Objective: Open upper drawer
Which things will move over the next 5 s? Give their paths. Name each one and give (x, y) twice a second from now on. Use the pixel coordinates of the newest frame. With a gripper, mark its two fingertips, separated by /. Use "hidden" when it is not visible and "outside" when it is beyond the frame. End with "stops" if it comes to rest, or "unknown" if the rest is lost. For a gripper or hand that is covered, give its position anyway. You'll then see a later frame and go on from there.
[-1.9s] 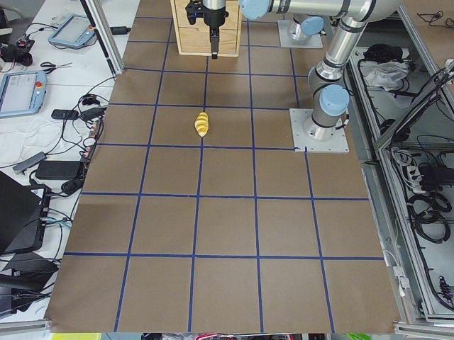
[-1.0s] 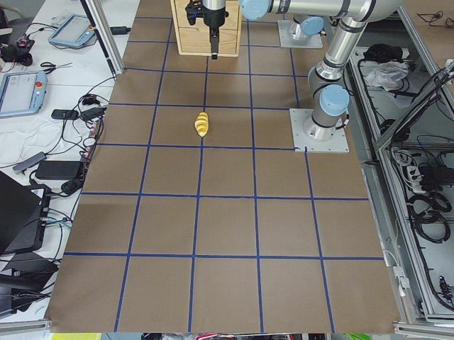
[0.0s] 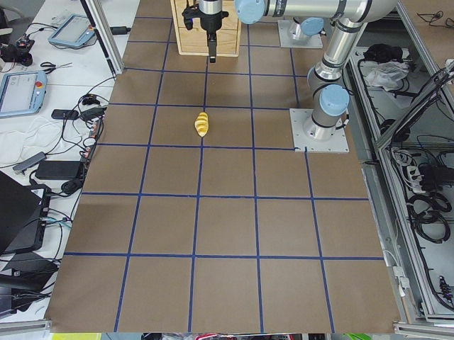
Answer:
black gripper: (212, 62)/(212, 59) (206, 54)/(206, 51) (203, 46)/(203, 43) (202, 38)/(202, 36) (200, 31)/(200, 29) (203, 31)/(203, 29) (205, 30)/(205, 28) (205, 32)/(205, 30) (204, 34)/(204, 32) (203, 35)/(203, 33) (201, 36)/(201, 34)

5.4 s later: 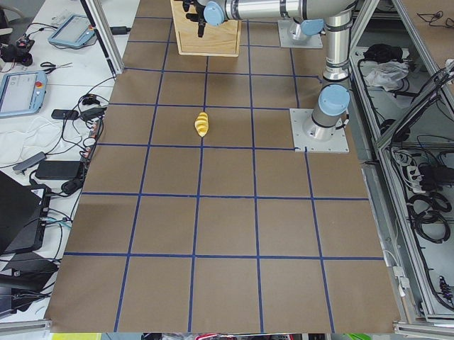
wooden drawer with black handle: (206, 13) (206, 15) (206, 16) (206, 18) (206, 19) (206, 21) (206, 22) (206, 23) stops
black gripper: (200, 37)/(200, 35) (198, 38)/(198, 36) (196, 39)/(196, 37) (194, 40)/(194, 38) (192, 42)/(192, 40) (190, 43)/(190, 41) (189, 44)/(189, 42) (188, 45)/(188, 43) (187, 47)/(187, 45) (186, 48)/(186, 46) (184, 49)/(184, 47)

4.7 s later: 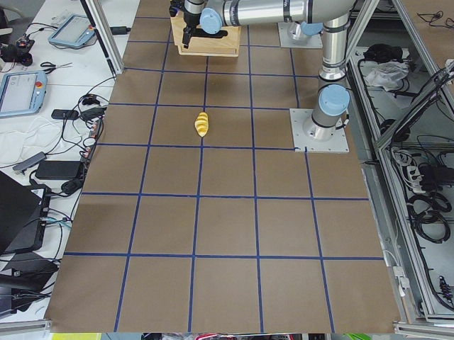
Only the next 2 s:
black gripper: (185, 48)/(185, 46) (184, 49)/(184, 47) (190, 48)/(190, 46) (197, 49)/(197, 46) (204, 57)/(204, 54)

